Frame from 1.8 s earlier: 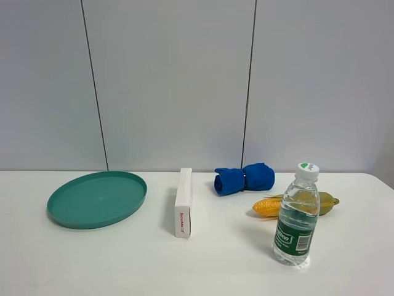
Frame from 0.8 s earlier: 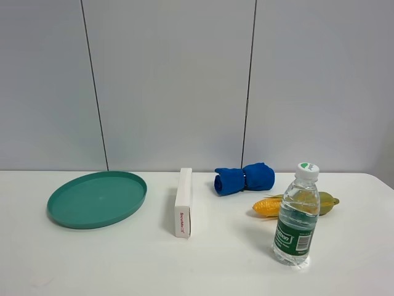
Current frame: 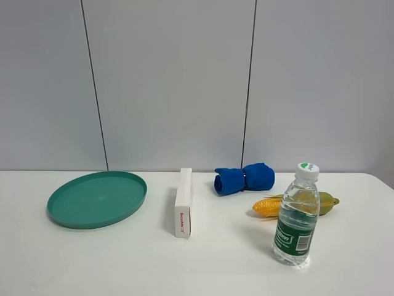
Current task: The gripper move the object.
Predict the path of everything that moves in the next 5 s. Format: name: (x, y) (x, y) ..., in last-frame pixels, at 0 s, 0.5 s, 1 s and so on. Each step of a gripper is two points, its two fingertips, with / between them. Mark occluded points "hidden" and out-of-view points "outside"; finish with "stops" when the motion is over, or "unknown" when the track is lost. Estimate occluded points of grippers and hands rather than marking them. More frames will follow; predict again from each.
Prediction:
white cardboard box with red lettering: (183, 202) (183, 202) (183, 202) (183, 202) (183, 202) (183, 202) (183, 202) (183, 202) (187, 202) (188, 164) (123, 163)
black robot gripper: outside outside outside (211, 55)/(271, 64) (198, 94)/(256, 99) (183, 141)/(237, 142) (168, 189)/(219, 185) (164, 209)/(210, 203) (180, 214)/(197, 210) (179, 179)/(194, 174) (121, 183)/(133, 177)

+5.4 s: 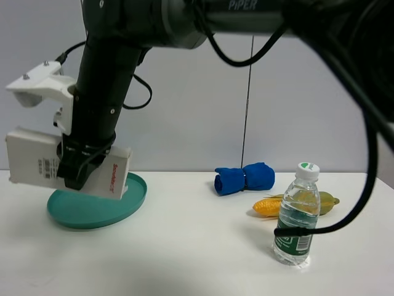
white cardboard box with red lettering: (68, 164) (79, 228) (87, 243) (92, 252) stops
black robot gripper: (73, 189)/(82, 181) (85, 251)/(92, 238) (88, 266)/(97, 247) (81, 209)/(101, 185) (67, 94)/(102, 69) outside outside (368, 76)/(393, 99) outside outside outside

